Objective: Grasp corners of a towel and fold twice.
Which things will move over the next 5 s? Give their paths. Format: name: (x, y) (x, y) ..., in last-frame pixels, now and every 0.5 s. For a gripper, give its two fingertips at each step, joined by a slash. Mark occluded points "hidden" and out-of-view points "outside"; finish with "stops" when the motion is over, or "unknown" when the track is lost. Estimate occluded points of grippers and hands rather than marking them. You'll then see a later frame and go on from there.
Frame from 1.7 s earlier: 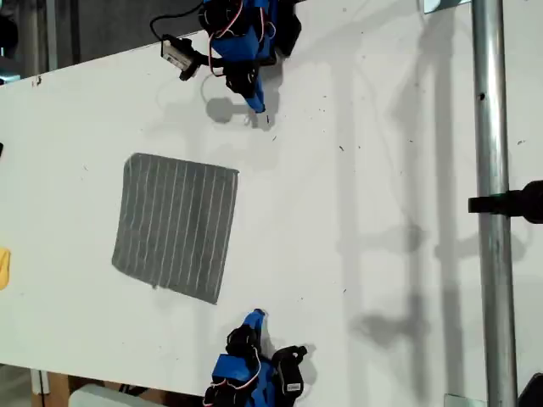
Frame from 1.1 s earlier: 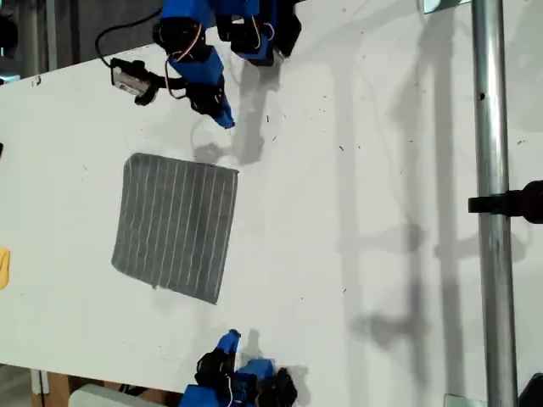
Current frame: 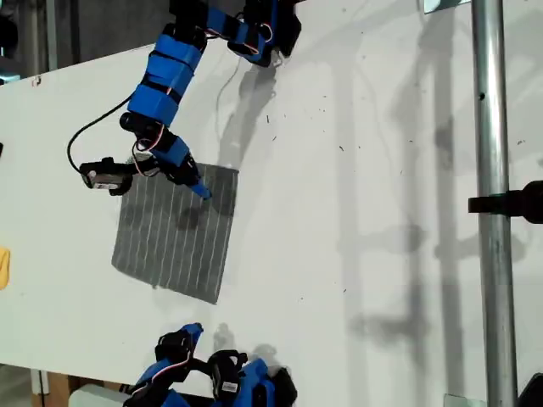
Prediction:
gray striped towel: (176, 226) (176, 226) (176, 226) (174, 225) (172, 225) (172, 225) (172, 225) (174, 224) (176, 222) (182, 222) (210, 226)
robot's left gripper: (196, 323)/(196, 323) (196, 323)/(196, 323) (196, 323)/(196, 323) (196, 323)/(196, 323) (201, 306)/(201, 306) (196, 291)/(204, 268) (193, 290)/(200, 265) (202, 291)/(209, 267) (210, 290)/(213, 276) (216, 283)/(216, 282) (243, 298)/(244, 297)
robot's right gripper: (198, 181)/(192, 167) (198, 167)/(184, 146) (218, 173)/(206, 156) (218, 173)/(216, 171) (219, 175)/(219, 175) (222, 177)/(222, 177) (223, 177)/(223, 177) (225, 175)/(225, 175) (224, 174)/(224, 174) (224, 176)/(224, 176) (266, 173)/(266, 173)

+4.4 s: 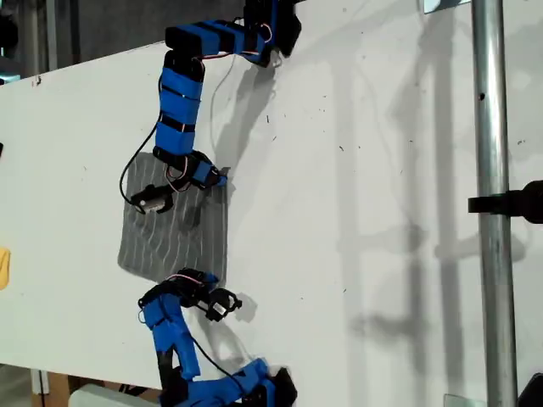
gray striped towel: (176, 221) (207, 225) (216, 226) (217, 223) (207, 217) (212, 219) (212, 220) (211, 221) (211, 221) (211, 221) (210, 227)
robot's left gripper: (213, 283)/(213, 283) (235, 291)/(235, 290) (244, 301)/(244, 300) (196, 278)/(196, 278) (185, 276)/(186, 275) (206, 280)/(206, 279) (204, 288)/(208, 273) (184, 320)/(182, 304) (238, 320)/(238, 319) (245, 318)/(245, 318) (249, 319)/(249, 319)
robot's right gripper: (223, 176)/(223, 176) (251, 175)/(251, 175) (263, 169)/(263, 169) (205, 157)/(205, 156) (206, 159)/(206, 159) (232, 162)/(231, 162) (224, 152)/(218, 137) (208, 99)/(210, 72) (251, 96)/(261, 70) (237, 121)/(248, 84) (232, 145)/(240, 112)

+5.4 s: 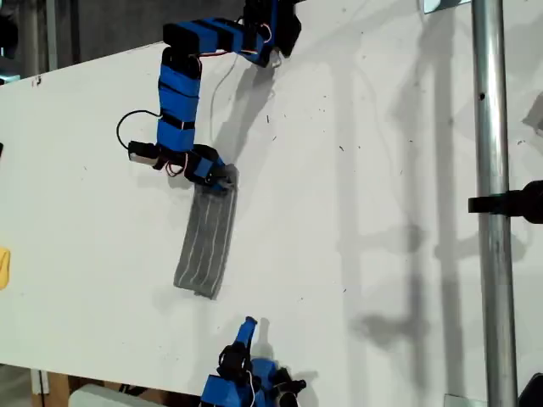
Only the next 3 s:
gray striped towel: (208, 233) (216, 207) (224, 182) (229, 165) (227, 183) stops
robot's left gripper: (252, 319)/(252, 319) (252, 320)/(252, 320) (254, 320)/(254, 320) (255, 319)/(255, 319) (256, 318)/(256, 318) (261, 308)/(261, 308) (268, 312)/(268, 312)
robot's right gripper: (218, 170)/(220, 162) (219, 139)/(219, 138) (220, 128)/(221, 127) (214, 169)/(214, 168) (170, 190)/(174, 182) (209, 128)/(209, 128) (251, 107)/(252, 106)

